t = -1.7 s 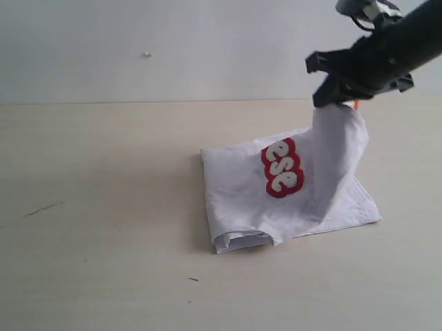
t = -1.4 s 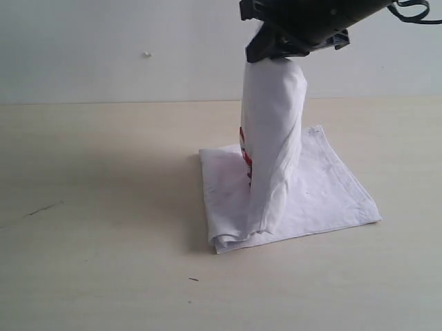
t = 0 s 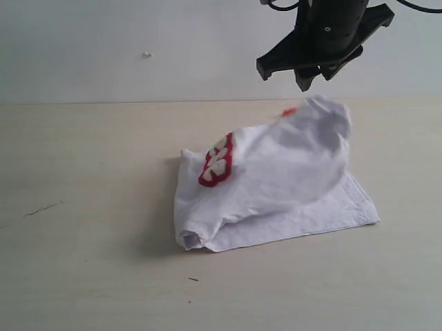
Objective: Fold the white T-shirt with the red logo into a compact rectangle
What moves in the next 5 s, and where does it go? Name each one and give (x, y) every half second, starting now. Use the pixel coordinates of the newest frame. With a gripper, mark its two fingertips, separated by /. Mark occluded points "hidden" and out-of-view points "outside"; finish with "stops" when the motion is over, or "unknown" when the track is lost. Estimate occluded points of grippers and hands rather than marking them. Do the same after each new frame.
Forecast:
white T-shirt with red logo: (272, 181) (271, 185) (269, 189) (270, 188) (275, 170) (268, 174) (250, 183) (232, 191) stops
robot's right gripper: (298, 86)/(323, 76) (323, 159)/(348, 153) (329, 183)/(350, 179) (330, 145)/(332, 145) (314, 109)/(333, 103) (283, 160)/(284, 160) (209, 191)/(209, 191) (186, 185)/(196, 183) (180, 230)/(183, 228) (221, 163)/(227, 161) (286, 168)/(313, 158)

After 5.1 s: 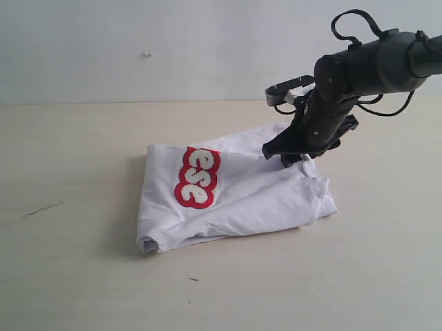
white T-shirt with red logo: (230, 192) (230, 192) (230, 184) (230, 178) (224, 180) (209, 187) stops
robot's right gripper: (283, 164)/(310, 155) (292, 162)/(294, 161) (277, 108)/(279, 107) (283, 138)/(293, 134) (297, 185)/(298, 185) (267, 208)/(268, 208) (279, 72)/(279, 72) outside outside stops

